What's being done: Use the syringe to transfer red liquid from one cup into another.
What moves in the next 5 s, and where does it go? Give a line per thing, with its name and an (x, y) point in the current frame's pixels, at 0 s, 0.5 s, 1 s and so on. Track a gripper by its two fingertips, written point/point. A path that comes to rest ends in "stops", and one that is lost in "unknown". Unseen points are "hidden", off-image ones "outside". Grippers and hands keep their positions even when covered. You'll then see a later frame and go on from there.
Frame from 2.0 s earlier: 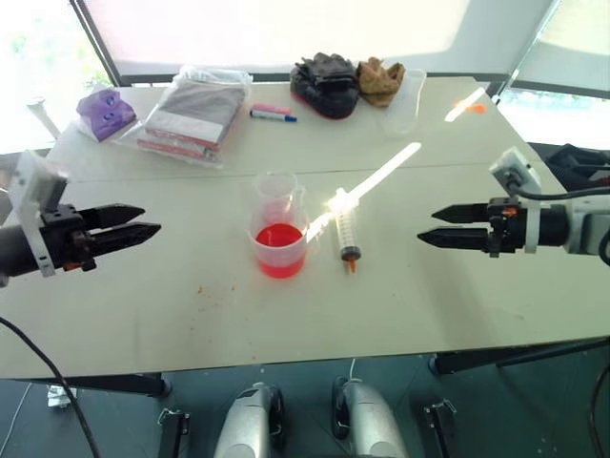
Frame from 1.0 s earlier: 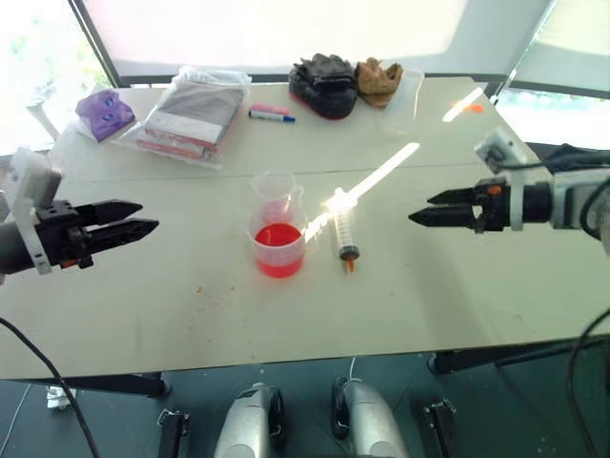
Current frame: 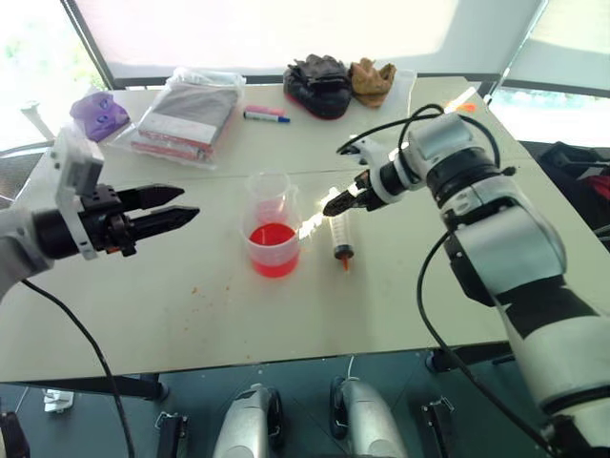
clear syringe with orange tip: (339, 228) (335, 227) (349, 229) (319, 203) (282, 170) (251, 156) (254, 173) (257, 189) (258, 198) stops
left gripper: (185, 191)/(200, 210) (179, 198)/(197, 215) (179, 210)/(199, 226) (172, 170)/(191, 188) (163, 121)/(181, 143) (161, 74)/(178, 99) (197, 93)/(210, 119) (232, 111)/(242, 138) (251, 123)/(260, 150) (250, 131)/(259, 156) (254, 126)/(263, 150)
right gripper: (329, 202)/(323, 213) (319, 217)/(317, 225) (332, 209)/(325, 220) (308, 179)/(293, 190) (278, 141)/(254, 153) (252, 123)/(222, 136) (256, 141)/(227, 154) (260, 158)/(232, 172) (260, 168)/(234, 183) (260, 173)/(234, 189) (263, 175)/(238, 190)

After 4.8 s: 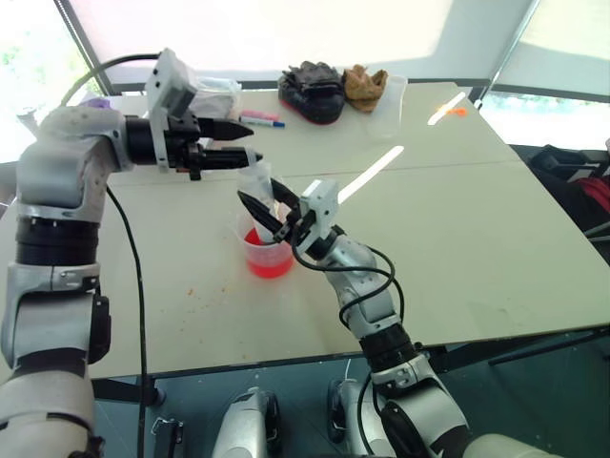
clear syringe with orange tip: (260, 204) (260, 196) (249, 198) (248, 180) (257, 96) (255, 80) (246, 127) (245, 131) (246, 131) (247, 134) (249, 138)
left gripper: (254, 133)/(263, 156) (254, 115)/(264, 139) (231, 120)/(241, 145) (201, 122)/(213, 147) (180, 128)/(197, 148) (171, 101)/(191, 119) (181, 39)/(204, 58) (218, 34)/(238, 58) (192, 23)/(212, 46) (203, 38)/(220, 62) (215, 53)/(229, 78)
right gripper: (263, 176)/(237, 191) (264, 174)/(238, 189) (254, 178)/(227, 194) (254, 163)/(226, 178) (268, 64)/(229, 73) (266, 47)/(228, 56) (252, 107)/(225, 119) (250, 113)/(223, 124) (252, 112)/(226, 123) (252, 114)/(227, 126) (253, 117)/(227, 129)

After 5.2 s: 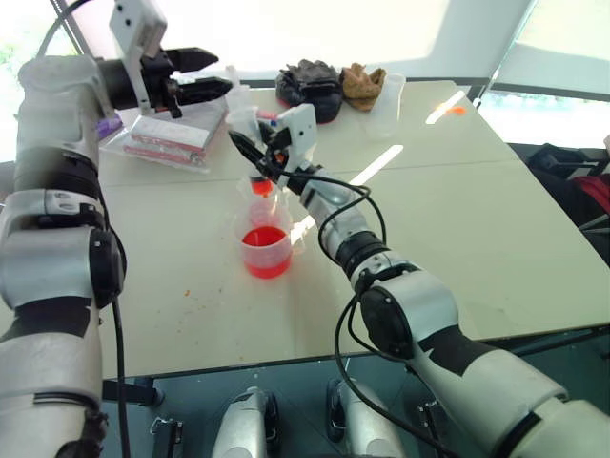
left gripper: (219, 59)/(233, 85) (231, 79)/(246, 105) (201, 38)/(218, 63) (212, 47)/(227, 74) (222, 57)/(235, 85) (225, 70)/(238, 97) (197, 54)/(213, 81) (208, 51)/(223, 79) (222, 58)/(235, 87) (226, 67)/(237, 96) (229, 75)/(239, 105)

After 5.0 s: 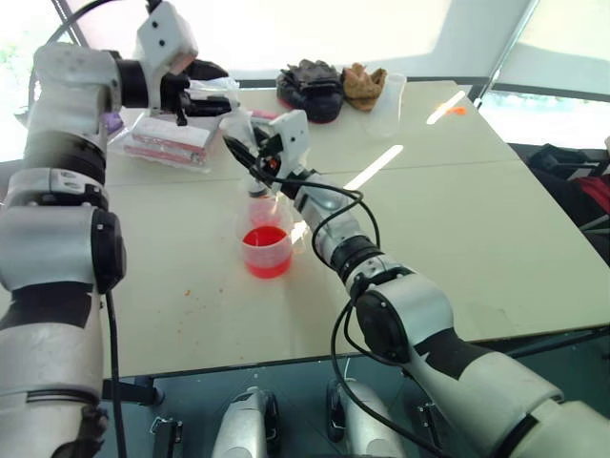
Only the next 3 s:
clear syringe with orange tip: (247, 146) (248, 141) (320, 52) (375, 193) (367, 227) (364, 228) (356, 227)
left gripper: (229, 75)/(239, 105) (224, 71)/(234, 99) (160, 94)/(176, 114) (216, 171)/(234, 188) (224, 198)/(243, 213) (218, 204)/(238, 219) (213, 210)/(234, 223)
right gripper: (250, 124)/(223, 135) (252, 115)/(225, 127) (335, 0)/(305, 0) (362, 165)/(350, 172) (357, 200)/(350, 207) (365, 194)/(359, 199) (373, 182)/(365, 188)

